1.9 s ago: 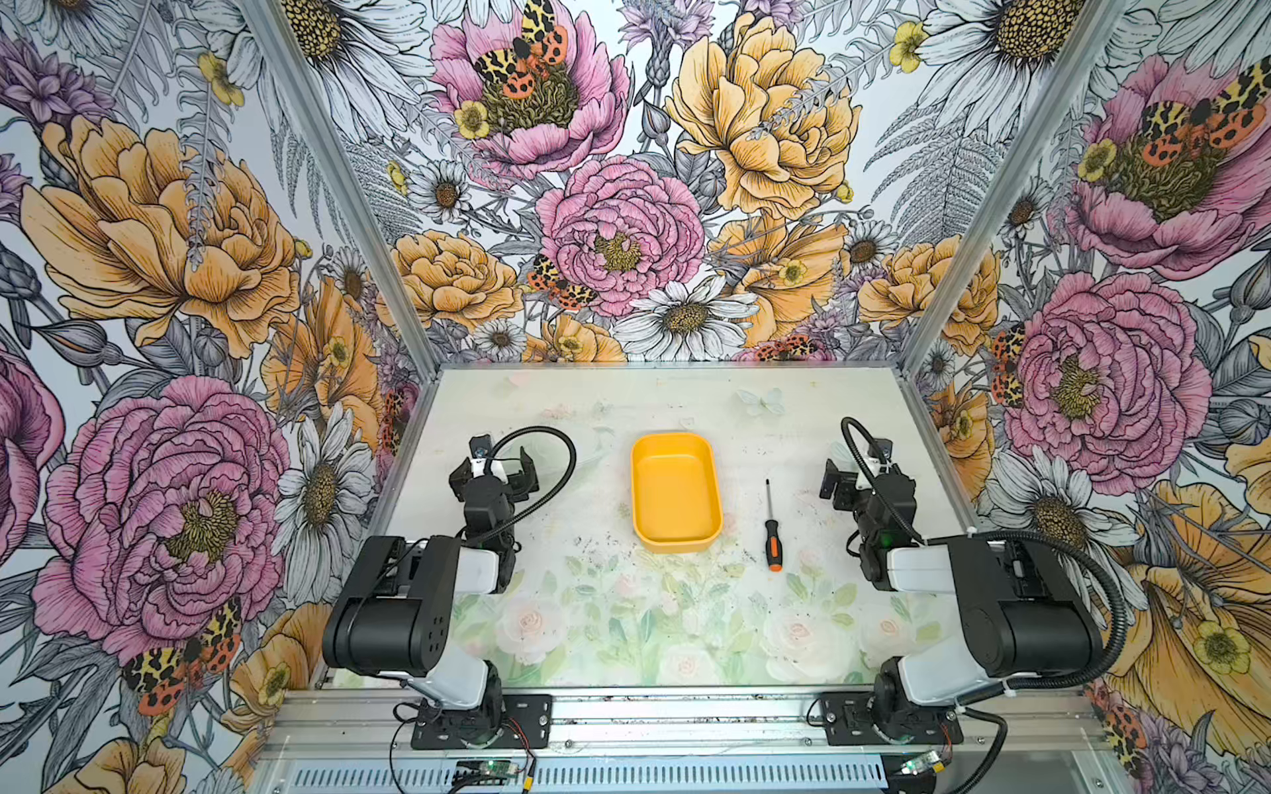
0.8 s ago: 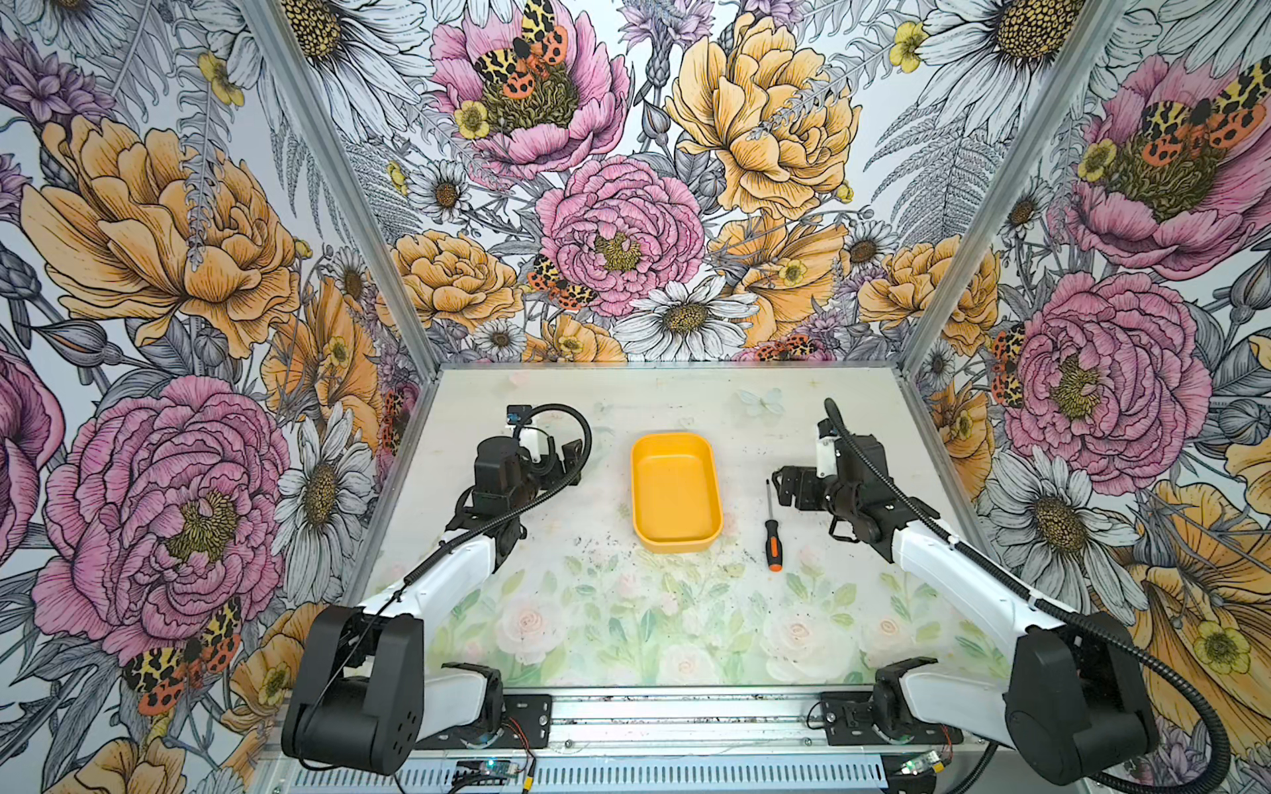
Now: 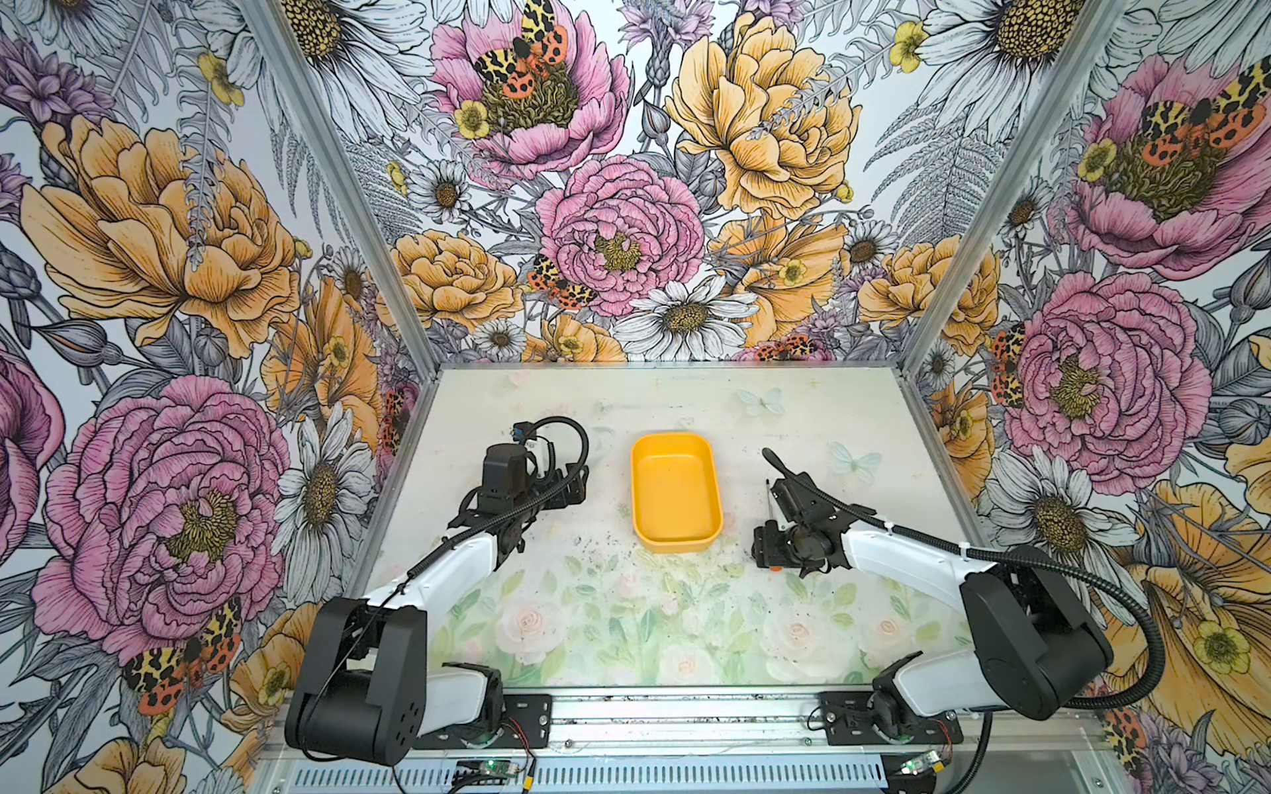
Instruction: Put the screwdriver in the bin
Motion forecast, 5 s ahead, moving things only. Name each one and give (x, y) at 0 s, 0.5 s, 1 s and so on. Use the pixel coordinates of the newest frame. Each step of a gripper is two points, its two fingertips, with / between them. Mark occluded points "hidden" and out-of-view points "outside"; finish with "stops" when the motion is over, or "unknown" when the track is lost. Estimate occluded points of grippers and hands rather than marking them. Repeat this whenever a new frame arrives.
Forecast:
black and orange screwdriver: (773, 530) (770, 530) (769, 530) (747, 436) (685, 429) hidden hidden hidden hidden hidden (671, 506)
left gripper: (552, 464)/(586, 466) (552, 464)/(586, 466) (552, 464)/(586, 466) (552, 464)/(586, 466) (550, 463)/(584, 464) (550, 463)/(584, 464) (550, 463)/(584, 464) (550, 463)/(584, 464) (550, 463)/(584, 464) (540, 451)/(579, 453) (511, 437)/(555, 436)
right gripper: (755, 548)/(792, 544) (763, 544)/(782, 542) (763, 544)/(781, 542) (739, 453)/(757, 451) (677, 451)/(695, 449) (661, 500)/(679, 498) (659, 518)/(677, 516) (661, 522)/(679, 520) (653, 522)/(689, 520) (683, 495)/(721, 490) (747, 462)/(792, 457)

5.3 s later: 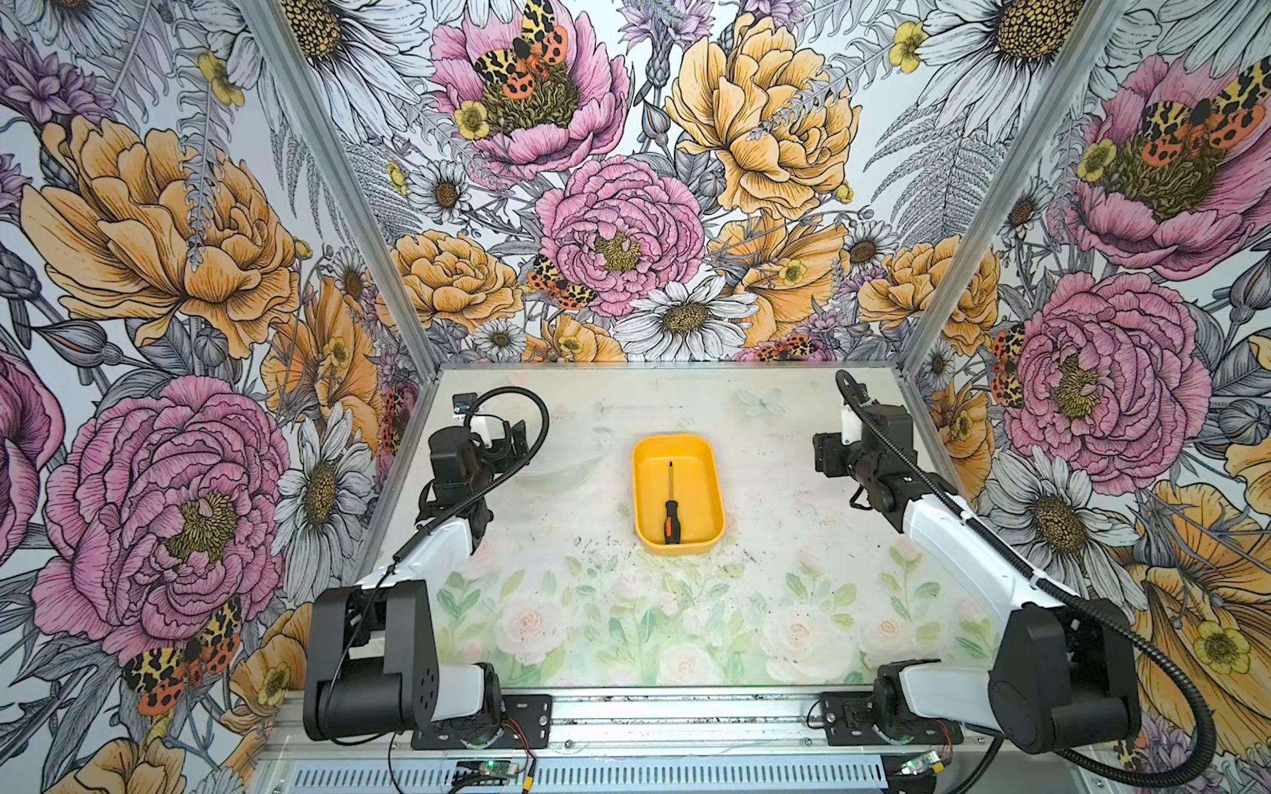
left gripper: (477, 425)/(524, 421) (472, 435)/(522, 430) (468, 445)/(519, 439) (471, 453)/(523, 447) (477, 461)/(531, 455) stops
right gripper: (816, 437)/(868, 435) (821, 447)/(874, 446) (826, 457)/(881, 458) stops

